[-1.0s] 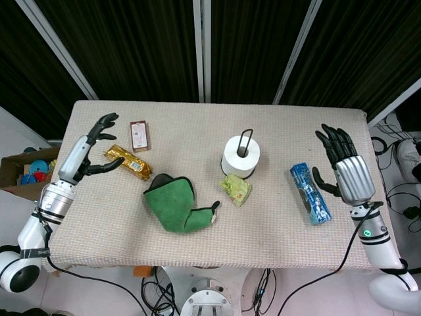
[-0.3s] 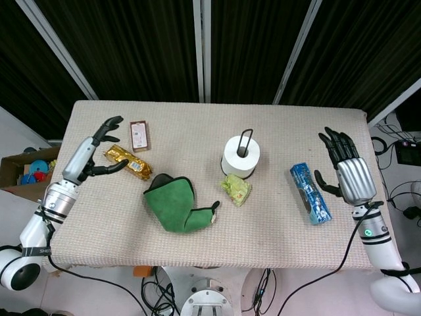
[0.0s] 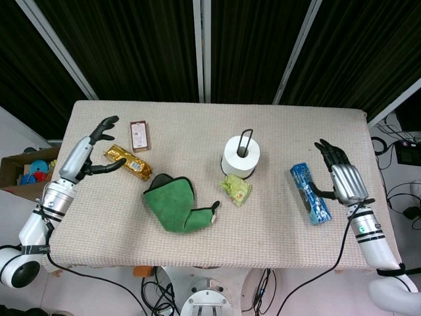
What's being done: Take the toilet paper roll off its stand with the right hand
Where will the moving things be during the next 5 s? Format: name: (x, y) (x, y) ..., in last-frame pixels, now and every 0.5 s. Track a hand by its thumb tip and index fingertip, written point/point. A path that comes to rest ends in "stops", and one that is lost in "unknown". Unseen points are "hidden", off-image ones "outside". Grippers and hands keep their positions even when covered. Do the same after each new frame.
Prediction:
white toilet paper roll: (240, 157) (240, 157) (240, 157) (240, 157) (238, 156) (240, 153) (237, 143) (239, 128) (242, 118) (244, 136) (257, 201)
left robot hand: (126, 159)/(114, 138) (126, 167)/(115, 122) (122, 172)/(111, 126) (112, 168)/(102, 123) (110, 167)/(99, 121) (111, 168)/(101, 122) (112, 171)/(103, 126) (116, 172)/(108, 128) (121, 175)/(113, 130) (123, 175)/(116, 131) (128, 180)/(122, 137)
right robot hand: (309, 182)/(314, 144) (287, 186)/(297, 147) (264, 178)/(274, 141) (248, 174)/(255, 139) (241, 171)/(249, 136) (243, 165)/(251, 134) (242, 157)/(249, 122) (245, 147)/(255, 106) (250, 142)/(262, 95) (256, 164)/(263, 108) (272, 220)/(259, 174)

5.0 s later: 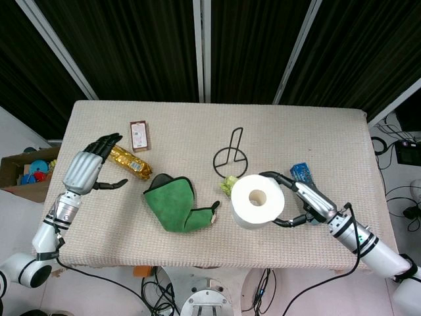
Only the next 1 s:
white toilet paper roll: (257, 201) (255, 223) (257, 224)
right robot hand: (272, 220)/(259, 174) (270, 236)/(254, 198) (272, 237)/(255, 202)

